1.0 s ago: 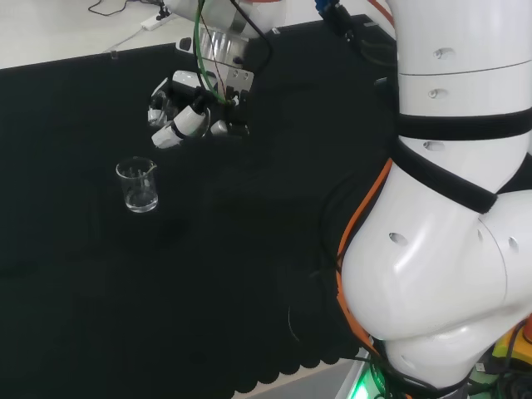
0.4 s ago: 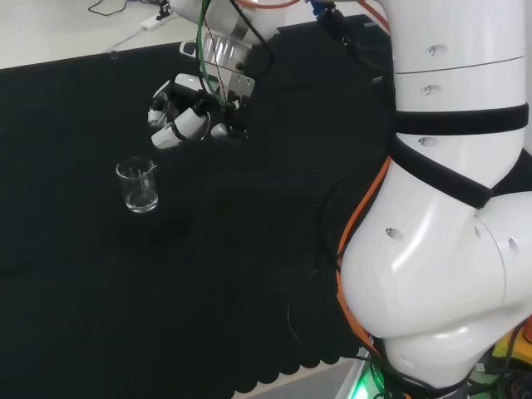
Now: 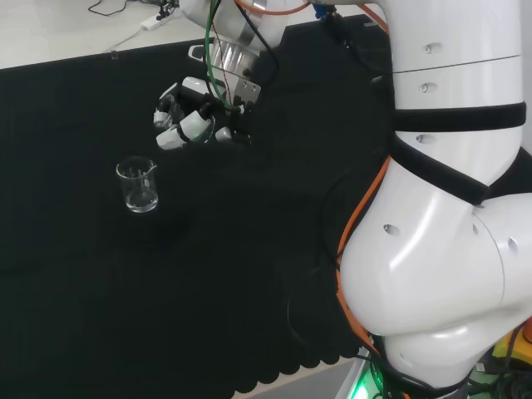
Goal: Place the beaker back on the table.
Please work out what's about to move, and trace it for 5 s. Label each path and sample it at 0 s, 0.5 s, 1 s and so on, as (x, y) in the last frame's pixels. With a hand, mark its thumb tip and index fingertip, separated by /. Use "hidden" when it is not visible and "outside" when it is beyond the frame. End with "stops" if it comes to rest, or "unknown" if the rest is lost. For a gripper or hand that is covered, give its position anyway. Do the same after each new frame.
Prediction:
clear glass beaker: (187, 120) (197, 123) (198, 123) (194, 129) (187, 134) (192, 134) (193, 136) stops
robot hand: (160, 142)/(159, 123) (169, 141)/(169, 121) (170, 139)/(171, 119) (165, 145)/(167, 125) (158, 150)/(160, 132) (164, 150)/(166, 132) (165, 152)/(167, 135) stops

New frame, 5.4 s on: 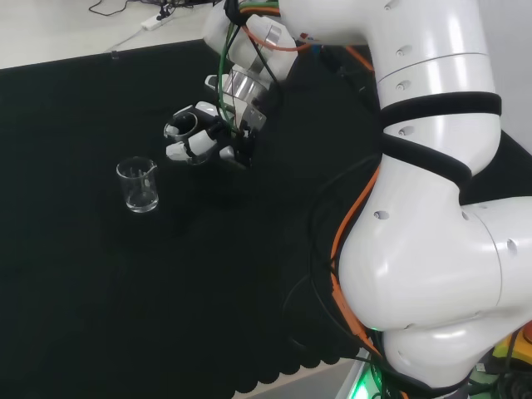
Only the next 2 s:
robot hand: (170, 152)/(170, 134) (171, 153)/(170, 134) (164, 154)/(163, 134) (165, 148)/(164, 127) (171, 140)/(170, 121)

